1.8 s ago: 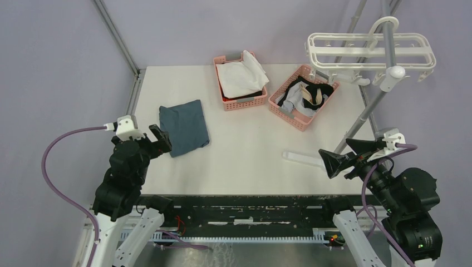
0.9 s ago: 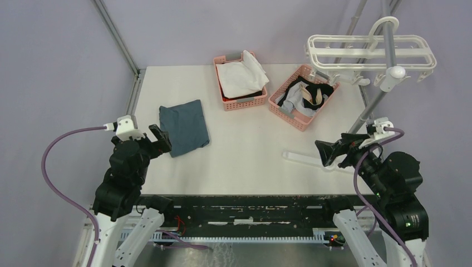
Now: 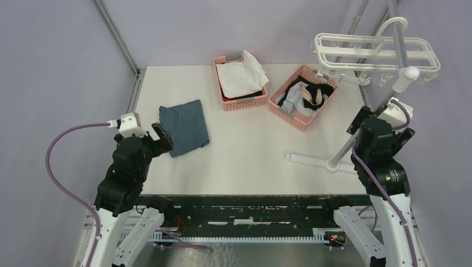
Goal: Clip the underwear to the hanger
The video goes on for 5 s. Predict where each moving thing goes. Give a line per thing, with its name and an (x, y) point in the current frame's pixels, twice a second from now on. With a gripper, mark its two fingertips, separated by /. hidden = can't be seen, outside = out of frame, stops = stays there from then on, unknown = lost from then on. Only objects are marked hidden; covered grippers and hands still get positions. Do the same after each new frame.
white clip hanger: (376, 54) (379, 58) (381, 58) (385, 60) (391, 63) stops
grey pole stand with white feet: (381, 105) (381, 109) (391, 111) (400, 113) (409, 116) stops
robot's left gripper: (145, 138)/(168, 131) (147, 136)/(169, 130) (148, 136)/(170, 129) (150, 135)/(173, 129) (156, 134)/(178, 129) (164, 134)/(185, 130) stops
robot's right gripper: (364, 121)/(391, 135) (374, 133)/(408, 137) (308, 132)/(330, 126) (342, 120)/(369, 127) (348, 114)/(375, 121) (314, 123)/(337, 119) (260, 139)/(279, 124) (275, 99)/(295, 93) (297, 100)/(314, 97) (297, 97)/(312, 95) (307, 97)/(316, 96)

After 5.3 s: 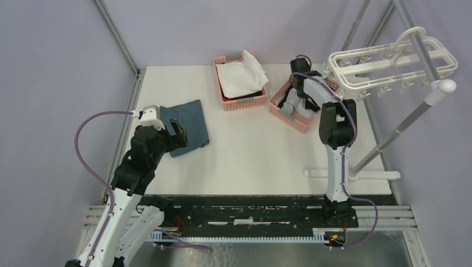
black underwear with beige waistband: (312, 96) (301, 82) (278, 86) (252, 147) (254, 174) (254, 185) (254, 185) (254, 185) (250, 171) (253, 151) (255, 154)
robot's left gripper: (164, 134)/(185, 130) (164, 134)/(185, 130) (163, 134)/(184, 130) (167, 134)/(188, 130) (182, 136)/(200, 133) (213, 163)/(229, 165) (227, 168)/(241, 171) (238, 172)/(239, 172) (236, 153)/(236, 153) (226, 137)/(226, 137) (216, 158)/(228, 161)
robot's right gripper: (311, 96)/(312, 96) (298, 79)/(298, 79) (278, 83)/(278, 83) (257, 138)/(258, 137) (273, 150)/(289, 142) (279, 162)/(295, 162) (276, 169)/(290, 172) (278, 174)/(282, 175) (284, 158)/(284, 158) (291, 139)/(291, 139) (296, 161)/(312, 167)

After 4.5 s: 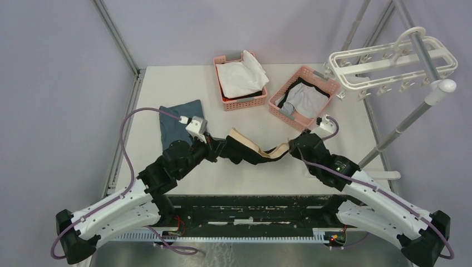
black underwear with beige waistband: (253, 149) (255, 154) (257, 160) (258, 162) (258, 162) (256, 162) (253, 161) (253, 161) (254, 161) (249, 157) (241, 154)
robot's left gripper: (226, 140)/(226, 140) (217, 157)/(228, 161) (221, 162)/(233, 164) (223, 158)/(235, 159) (231, 162)/(239, 162) (232, 157)/(232, 157) (229, 152)/(232, 153) (220, 151)/(233, 150) (226, 159)/(236, 158) (233, 151)/(233, 151) (226, 145)/(226, 145)
robot's right gripper: (291, 141)/(293, 142) (296, 160)/(312, 166) (286, 164)/(303, 164) (284, 164)/(300, 164) (284, 164)/(300, 164) (285, 164)/(301, 164) (285, 164)/(301, 163) (285, 164)/(301, 164) (284, 165)/(300, 164) (286, 163)/(302, 163) (278, 155)/(292, 149)

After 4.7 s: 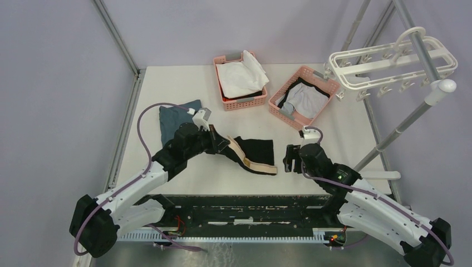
black underwear with beige waistband: (245, 153) (238, 155) (231, 157) (228, 158) (225, 158) (221, 156) (220, 156) (227, 157) (238, 150) (246, 158) (250, 162)
robot's left gripper: (229, 142)/(229, 142) (224, 147)/(224, 147) (220, 146)/(220, 146) (218, 147)/(218, 147) (217, 146)/(217, 146) (216, 146)/(216, 146) (214, 144)/(214, 144) (219, 141)/(219, 141) (230, 130)/(230, 130) (228, 148)/(228, 148) (224, 155)/(224, 155)
robot's right gripper: (284, 159)/(300, 158) (268, 158)/(280, 147) (257, 175)/(258, 158) (253, 177)/(252, 162) (247, 175)/(247, 160) (248, 166)/(247, 159) (250, 157)/(250, 157) (265, 143)/(265, 143) (277, 135)/(277, 135) (278, 151)/(279, 149) (275, 156)/(287, 148)

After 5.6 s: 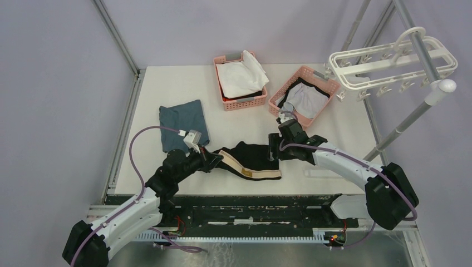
black underwear with beige waistband: (249, 161) (249, 161) (249, 161) (249, 161) (249, 161) (249, 161) (248, 164) (246, 168) (248, 178) (254, 176) (255, 173)
robot's left gripper: (222, 156)/(222, 156) (222, 156)/(222, 156) (222, 157)/(222, 157) (221, 157)/(221, 157) (221, 157)/(221, 157) (222, 157)/(222, 157) (220, 152)/(220, 152) (213, 146)/(213, 146) (211, 161)/(211, 161) (222, 155)/(224, 155) (211, 137)/(226, 135)
robot's right gripper: (268, 157)/(281, 156) (265, 157)/(277, 156) (261, 156)/(272, 155) (272, 162)/(285, 161) (274, 172)/(284, 173) (278, 172)/(278, 172) (281, 158)/(281, 158) (289, 160)/(289, 160) (296, 164)/(296, 164) (290, 142)/(291, 142) (286, 133)/(299, 132)

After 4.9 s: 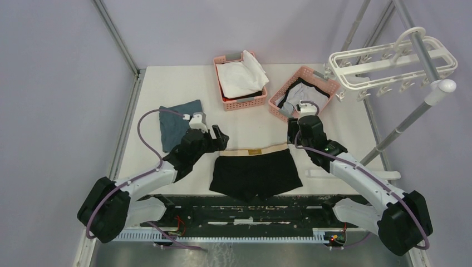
robot's left gripper: (212, 138)/(227, 137) (224, 157)/(237, 158) (223, 155)/(237, 155) (220, 150)/(235, 149) (218, 139)/(233, 139) (211, 140)/(227, 140) (204, 138)/(220, 139) (199, 143)/(215, 145) (206, 140)/(222, 142) (208, 134)/(224, 137) (212, 134)/(227, 137)
robot's right gripper: (289, 132)/(302, 131) (274, 151)/(285, 148) (276, 156)/(288, 153) (282, 151)/(295, 148) (302, 148)/(316, 145) (329, 155)/(344, 145) (348, 99)/(368, 93) (354, 60)/(380, 62) (356, 54)/(382, 57) (366, 46)/(390, 51) (391, 50)/(416, 59)

